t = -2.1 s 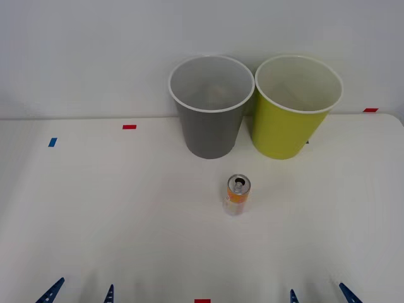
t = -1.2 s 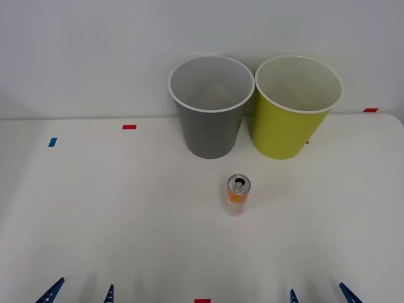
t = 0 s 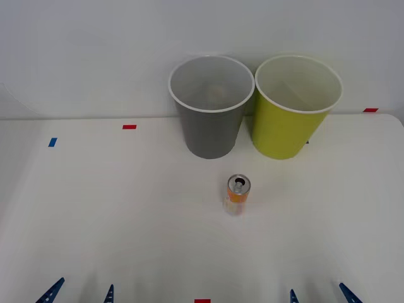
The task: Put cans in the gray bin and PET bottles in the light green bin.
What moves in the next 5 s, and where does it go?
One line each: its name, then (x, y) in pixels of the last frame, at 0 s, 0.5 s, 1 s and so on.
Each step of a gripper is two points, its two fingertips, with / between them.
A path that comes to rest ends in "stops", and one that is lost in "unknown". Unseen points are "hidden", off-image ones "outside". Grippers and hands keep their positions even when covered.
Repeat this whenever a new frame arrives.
robot's right gripper: (294, 292)/(340, 285) (294, 292)/(340, 285) (294, 292)/(340, 285) (294, 292)/(340, 285) (294, 292)/(340, 285) (294, 292)/(340, 285) (294, 292)/(340, 285) (294, 292)/(340, 285) (290, 292)/(336, 282) (267, 265)/(311, 250) (245, 242)/(286, 227)

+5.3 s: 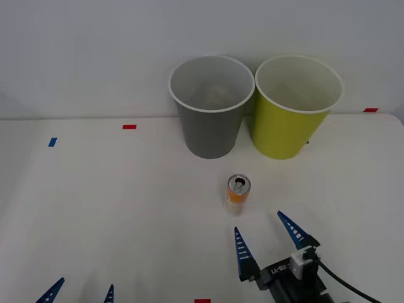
orange and white drink can: (237, 195) (237, 195) (237, 195) (239, 194) (240, 193) (242, 189) (245, 182) (240, 155) (243, 111) (232, 72) (216, 49)
robot's right gripper: (237, 229)/(277, 214) (226, 214)/(264, 199) (220, 195)/(258, 181) (221, 191)/(259, 177) (229, 185)/(244, 179) (232, 183)/(235, 181) (240, 172)/(243, 171) (231, 141)/(234, 140) (233, 96)/(236, 94) (217, 51)/(220, 50) (207, 28)/(209, 28)

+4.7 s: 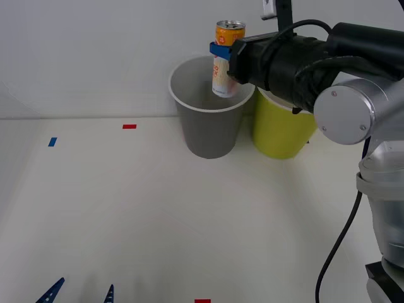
orange and white drink can: (227, 59) (212, 46) (208, 48) hidden hidden hidden hidden hidden hidden hidden hidden
robot's right gripper: (217, 43)/(220, 42) (202, 29)/(205, 28) (197, 32)/(203, 31) (181, 44)/(219, 34) (212, 89)/(253, 75) (248, 131)/(289, 120) (271, 160)/(311, 160) (268, 172)/(308, 173) (286, 209)/(328, 208) (302, 247)/(347, 246) (307, 277)/(353, 275)

